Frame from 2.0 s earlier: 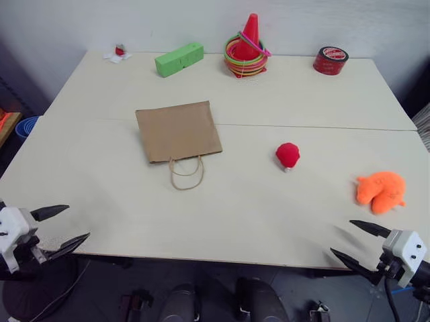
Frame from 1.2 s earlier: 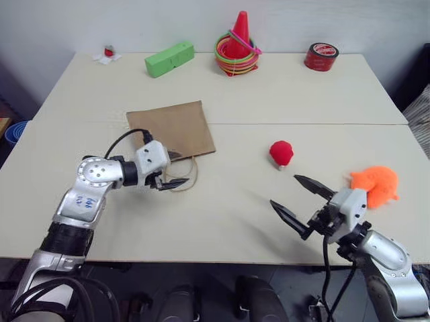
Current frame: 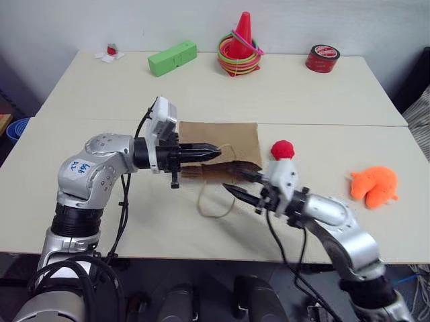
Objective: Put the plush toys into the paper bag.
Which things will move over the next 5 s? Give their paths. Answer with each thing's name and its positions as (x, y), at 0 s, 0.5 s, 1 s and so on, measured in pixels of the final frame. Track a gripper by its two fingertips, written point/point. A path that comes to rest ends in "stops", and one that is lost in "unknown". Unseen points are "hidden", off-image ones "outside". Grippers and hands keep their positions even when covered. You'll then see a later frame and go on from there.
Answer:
brown paper bag: (220, 152) (224, 150) (231, 153) (239, 156) (240, 150) (238, 146) (226, 144) (220, 142) (225, 150) (233, 149) (234, 151)
left gripper: (220, 150)/(221, 153) (225, 132)/(226, 134) (234, 107)/(235, 109) (244, 82)/(245, 84) (248, 87)/(248, 89) (245, 89)/(245, 91) (246, 68)/(246, 70) (243, 52)/(244, 54) (251, 87)/(251, 89) (251, 91)/(252, 93) (245, 93)/(246, 95)
right gripper: (232, 171)/(222, 184) (214, 160)/(210, 165) (221, 166)/(217, 171) (229, 172)/(224, 176) (260, 158)/(225, 166) (261, 160)/(232, 168) (238, 163)/(227, 168) (230, 168)/(227, 170) (254, 172)/(236, 185) (323, 178)/(294, 197) (389, 190)/(358, 204)

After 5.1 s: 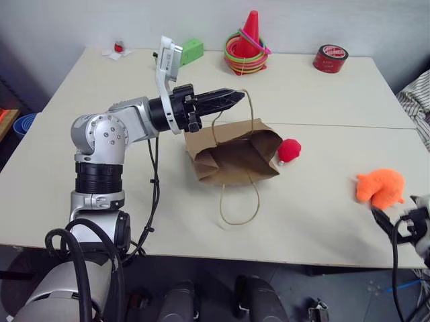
brown paper bag: (234, 152) (234, 152) (236, 150) (227, 147) (221, 147) (222, 148) (223, 149) (223, 147) (226, 148) (224, 146) (208, 142)
orange plush toy: (380, 188) (374, 186) (259, 178) (232, 160) (223, 159) (224, 159) (224, 159) (225, 157) (227, 158) (226, 156) (217, 148)
red plush toy: (289, 151) (288, 150) (291, 151) (288, 150) (284, 149) (281, 148) (278, 147) (278, 146) (304, 150) (241, 146) (227, 138)
left gripper: (244, 93)/(245, 95) (247, 97)/(248, 99) (250, 93)/(251, 95) (256, 98)/(256, 100) (253, 95)/(253, 97) (246, 86)/(247, 88) (240, 79)/(241, 81) (234, 80)/(235, 82) (240, 84)/(241, 86) (251, 91)/(252, 93) (253, 94)/(254, 96)
right gripper: (402, 193)/(371, 205) (376, 181)/(372, 188) (267, 174)/(264, 181) (236, 156)/(232, 161) (247, 151)/(237, 158) (283, 146)/(263, 157) (306, 141)/(282, 154) (279, 138)/(271, 143) (302, 142)/(298, 146) (242, 139)/(239, 143) (228, 131)/(222, 137)

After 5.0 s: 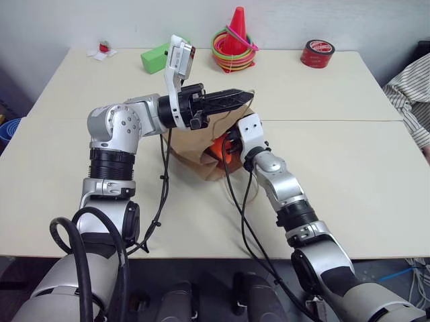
brown paper bag: (208, 142) (208, 144) (214, 143) (218, 140) (236, 143) (244, 146) (249, 146) (251, 155) (256, 173) (252, 179) (251, 176)
orange plush toy: (217, 148) (211, 148) (210, 149) (211, 150) (227, 151) (235, 154) (240, 154) (240, 163) (240, 180) stops
red plush toy: (227, 138) (231, 144) (236, 144) (241, 142) (257, 141) (267, 142) (271, 140) hidden hidden hidden hidden
left gripper: (253, 94)/(254, 96) (243, 85)/(244, 87) (231, 82)/(232, 84) (221, 80)/(221, 82) (207, 80)/(209, 86) (195, 91)/(201, 106) (193, 129)/(202, 152) (212, 148)/(221, 165) (222, 164)/(226, 170) (204, 161)/(205, 173) (167, 156)/(167, 186)
right gripper: (228, 131)/(222, 137) (247, 146)/(230, 160) (258, 157)/(246, 168) (262, 154)/(257, 159) (282, 137)/(280, 139) (298, 141)/(294, 148) (306, 172)/(294, 195) (317, 186)/(302, 213) (344, 179)/(319, 217) (361, 191)/(337, 234) (363, 195)/(345, 238)

